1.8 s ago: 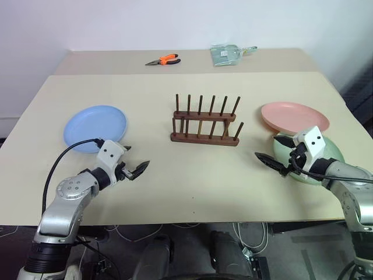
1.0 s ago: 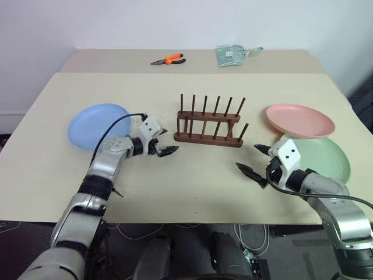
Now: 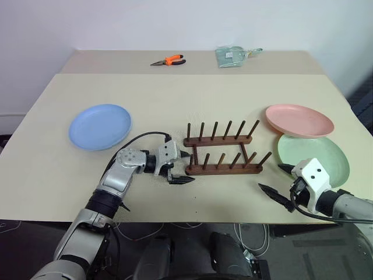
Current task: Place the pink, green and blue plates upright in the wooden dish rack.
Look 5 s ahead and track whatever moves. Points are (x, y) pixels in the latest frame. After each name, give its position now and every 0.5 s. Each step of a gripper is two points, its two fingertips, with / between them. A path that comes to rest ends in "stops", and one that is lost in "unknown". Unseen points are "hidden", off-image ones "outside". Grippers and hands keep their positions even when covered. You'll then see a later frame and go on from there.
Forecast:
wooden dish rack: (225, 152) (225, 152) (222, 127) stops
pink plate: (299, 120) (299, 120) (299, 120) (299, 120) (289, 96) (278, 72) (262, 78) (257, 96) (261, 102) (255, 101) (255, 101)
green plate: (313, 160) (313, 160) (313, 160) (313, 160) (313, 160) (313, 160) (313, 160) (313, 160) (313, 160) (311, 157) (334, 100)
left gripper: (191, 155)/(195, 179) (188, 186)/(189, 190) (192, 148)/(194, 150) (189, 153)/(190, 156) (192, 154)/(194, 156) (196, 154)/(198, 157) (196, 155)/(198, 158) (196, 156)/(198, 159) (195, 156)/(197, 158) (200, 159)/(202, 162) (198, 156)/(199, 160)
right gripper: (277, 165)/(258, 183) (250, 180)/(248, 183) (247, 146)/(244, 148) (295, 118)/(281, 139) (286, 103)/(276, 115) (277, 88)/(271, 92) (266, 92)/(261, 93) (276, 83)/(262, 87) (322, 92)/(300, 100) (288, 159)/(274, 169) (312, 108)/(308, 111)

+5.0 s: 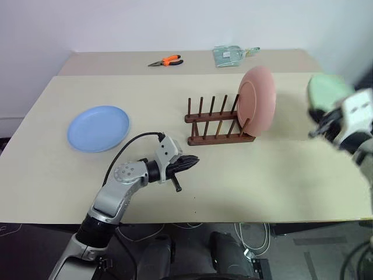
green plate: (334, 100) (248, 38) (235, 84) (229, 102) (227, 102) (226, 102) (226, 102) (226, 102) (226, 102) (227, 102) (233, 103)
blue plate: (99, 128) (99, 128) (99, 128) (99, 127) (99, 126) (122, 108) (168, 71) (162, 62) (176, 63) (193, 75) (197, 95)
left gripper: (198, 156)/(199, 160) (188, 149)/(190, 152) (189, 150)/(190, 153) (162, 148)/(164, 151) (116, 144)/(119, 147) (104, 119)/(105, 123) (133, 73)/(134, 78) (99, 36)/(103, 40) (122, 90)/(133, 99) (154, 142)/(170, 155) (157, 143)/(173, 157)
right gripper: (312, 108)/(308, 111) (259, 24)/(254, 25) (243, 54)/(239, 56) (221, 79)/(215, 89) (195, 100)/(186, 124) (178, 106)/(170, 139) (177, 97)/(174, 122) (172, 98)/(173, 103) (180, 89)/(179, 93) (193, 86)/(187, 88) (201, 78)/(189, 87)

